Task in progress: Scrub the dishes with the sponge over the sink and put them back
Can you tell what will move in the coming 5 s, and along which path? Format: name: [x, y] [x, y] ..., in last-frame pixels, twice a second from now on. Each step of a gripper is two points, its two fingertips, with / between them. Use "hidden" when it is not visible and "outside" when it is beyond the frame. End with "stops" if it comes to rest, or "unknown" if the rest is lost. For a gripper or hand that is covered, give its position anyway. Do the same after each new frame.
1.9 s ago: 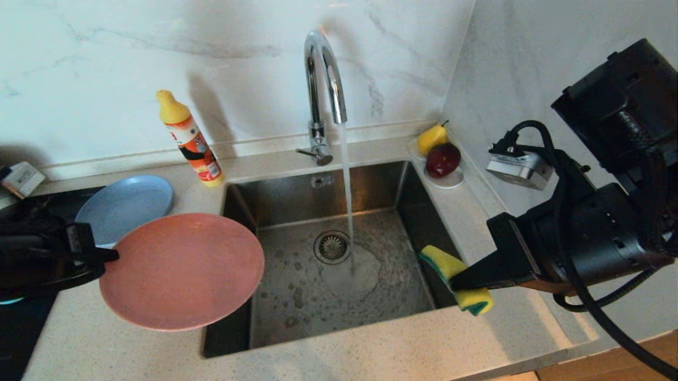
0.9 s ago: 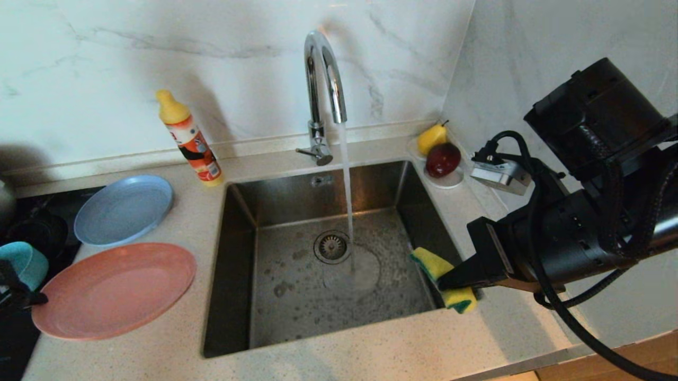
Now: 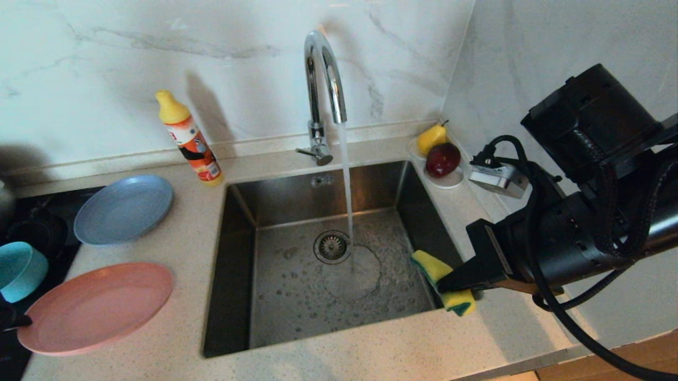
yellow and green sponge: [443, 283] [443, 283] [443, 282] [444, 280] [445, 277] [444, 276] [445, 277] [449, 276] [458, 268] [480, 263] [512, 273]
robot's left gripper: [22, 325]/[23, 325] [21, 330]/[27, 325] [7, 332]/[42, 300] [11, 264]/[25, 253] [90, 160]/[90, 160] [106, 130]/[107, 130] outside outside outside stops
robot's right gripper: [444, 286]/[445, 286] [444, 286]/[445, 287] [444, 286]/[445, 286] [445, 284]/[446, 284] [445, 280]/[446, 280] [444, 278]/[445, 279] [447, 280]/[448, 281] [449, 279]/[450, 279] [457, 274]/[458, 275] [482, 264]/[483, 264] [521, 274]/[522, 273]

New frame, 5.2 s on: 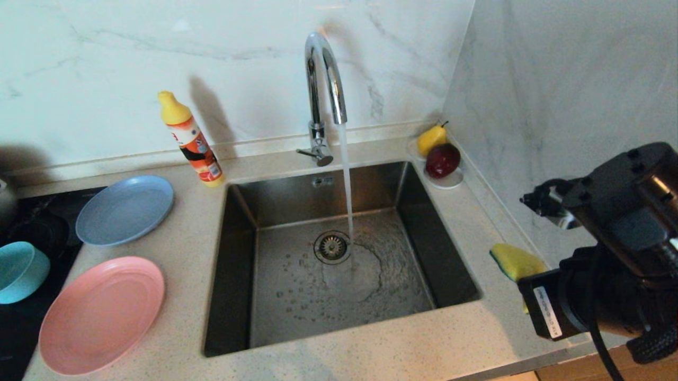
yellow and green sponge: [524, 276] [516, 305] [519, 319] [513, 315] [506, 311] [503, 299] [504, 281] [502, 274] stops
robot's right gripper: [526, 285]/[527, 285] [523, 313]/[524, 313] [527, 327]/[528, 327] [513, 327]/[514, 327] [510, 321]/[511, 321] [506, 307]/[507, 307] [508, 287]/[509, 287] [505, 281]/[506, 281] [504, 282]/[505, 282] [493, 282]/[512, 278] [481, 281]/[521, 273]

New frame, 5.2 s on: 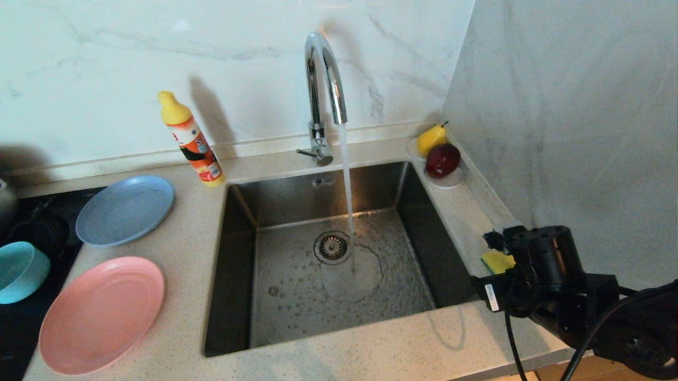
robot's right gripper: [478, 279]/[522, 270] [477, 285]/[528, 278] [472, 286]/[525, 281] [466, 286]/[519, 283] [458, 287]/[511, 285] [456, 286]/[509, 284] [462, 280]/[516, 278] [466, 257]/[524, 253] [493, 231]/[523, 230] [526, 214]/[527, 214] [588, 261]/[588, 261]

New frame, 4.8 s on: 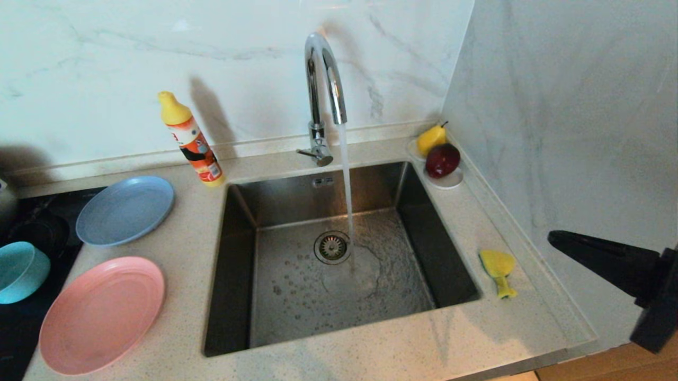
robot's left gripper: outside outside outside outside outside outside outside outside outside [216, 173]/[217, 173] [287, 206]/[287, 205]
robot's right gripper: [554, 235]/[555, 234] [644, 306]/[645, 305] outside outside outside stops

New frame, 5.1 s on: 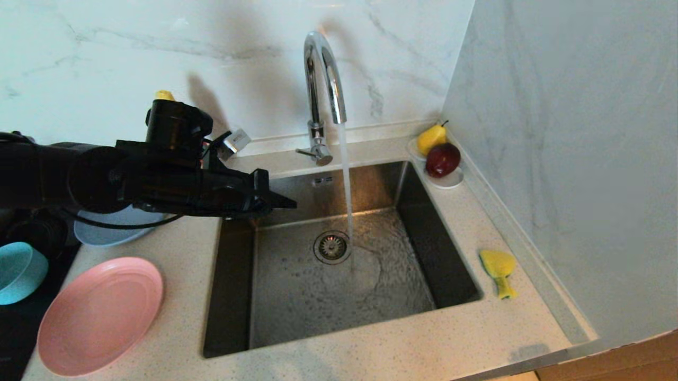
robot's left gripper: [291, 204]/[291, 203] [301, 190]/[301, 189] [305, 173]/[306, 173] [308, 165]/[309, 165] [306, 158]/[307, 158] [301, 154]/[301, 154] [294, 149]/[295, 148] [286, 146]/[287, 145] [289, 149]/[289, 148] [290, 141]/[291, 141] [294, 146]/[294, 146]

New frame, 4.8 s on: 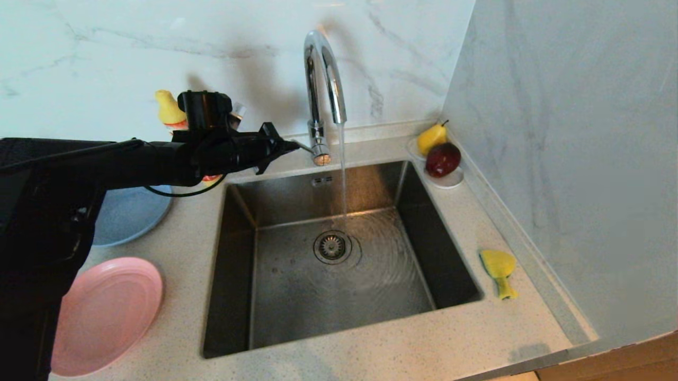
robot's left gripper: [293, 146]/[294, 146] [292, 145]/[292, 145] [292, 143]/[292, 143] [271, 117]/[272, 117] [149, 85]/[149, 84] outside outside outside [9, 186]/[10, 186] [32, 239]/[51, 227] [40, 264]/[79, 234]

